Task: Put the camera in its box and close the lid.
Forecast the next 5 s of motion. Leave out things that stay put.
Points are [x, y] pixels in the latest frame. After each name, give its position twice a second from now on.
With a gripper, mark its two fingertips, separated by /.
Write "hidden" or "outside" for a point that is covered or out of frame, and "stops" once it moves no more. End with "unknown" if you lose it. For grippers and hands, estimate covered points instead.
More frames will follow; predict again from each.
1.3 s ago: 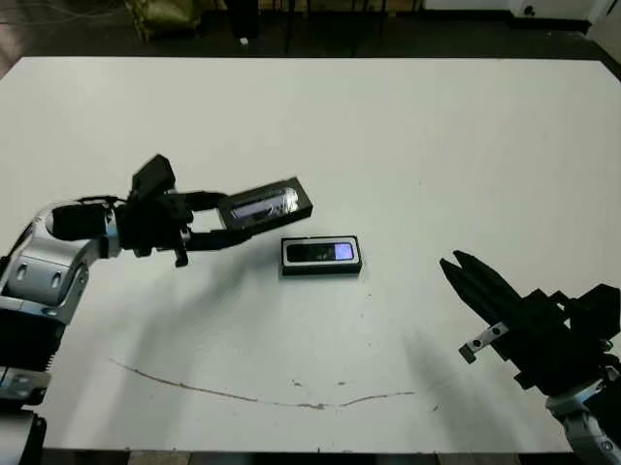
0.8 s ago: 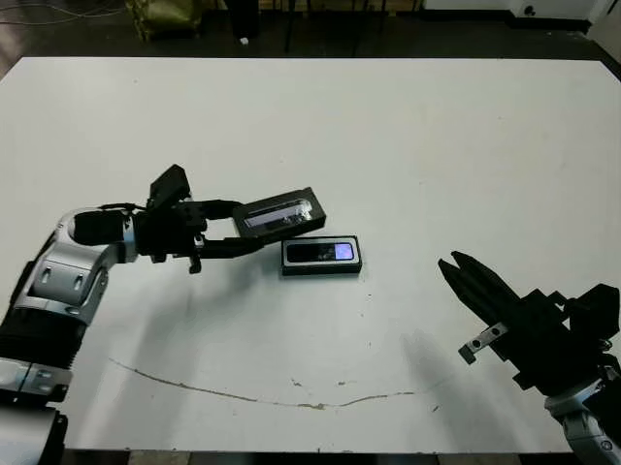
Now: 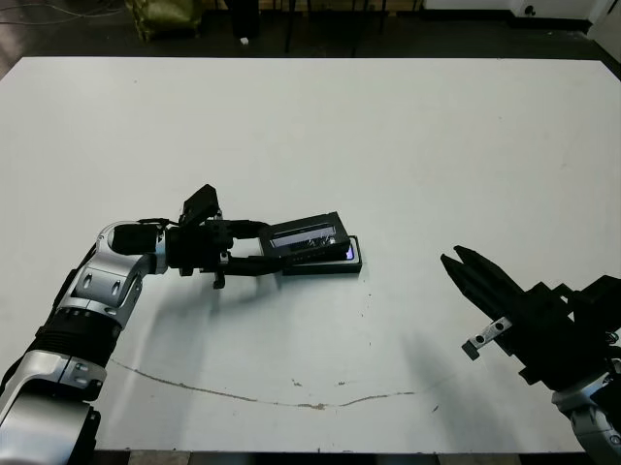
black box lid with clear window: [304, 238] [305, 237] [306, 238] [307, 243] [312, 243] [321, 246] [324, 249] stops
left gripper: [277, 229]/[289, 264] [277, 228]/[287, 262] [278, 232]/[285, 263] [278, 239]/[285, 271] [284, 240]/[291, 275] [292, 239]/[298, 276] [296, 238]/[300, 277] [297, 238]/[300, 277] [301, 236]/[297, 287] [309, 233]/[297, 302] [310, 225]/[304, 288]

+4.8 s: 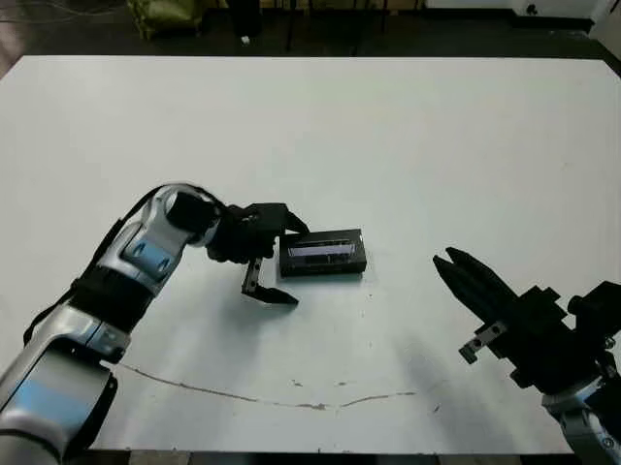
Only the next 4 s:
left gripper: [310, 232]/[299, 302] [310, 214]/[312, 265] [310, 195]/[325, 229] [310, 176]/[339, 192] [340, 216]/[350, 218] [327, 238]/[336, 240] [319, 234]/[328, 237] [234, 175]/[244, 177] [138, 110]/[149, 111]
right gripper: [433, 256]/[446, 248] [432, 256]/[446, 249] [432, 257]/[446, 249] [432, 258]/[445, 250] [431, 258]/[445, 251] [430, 261]/[443, 253] [429, 261]/[442, 254] [445, 231]/[460, 223] [467, 186]/[482, 178]

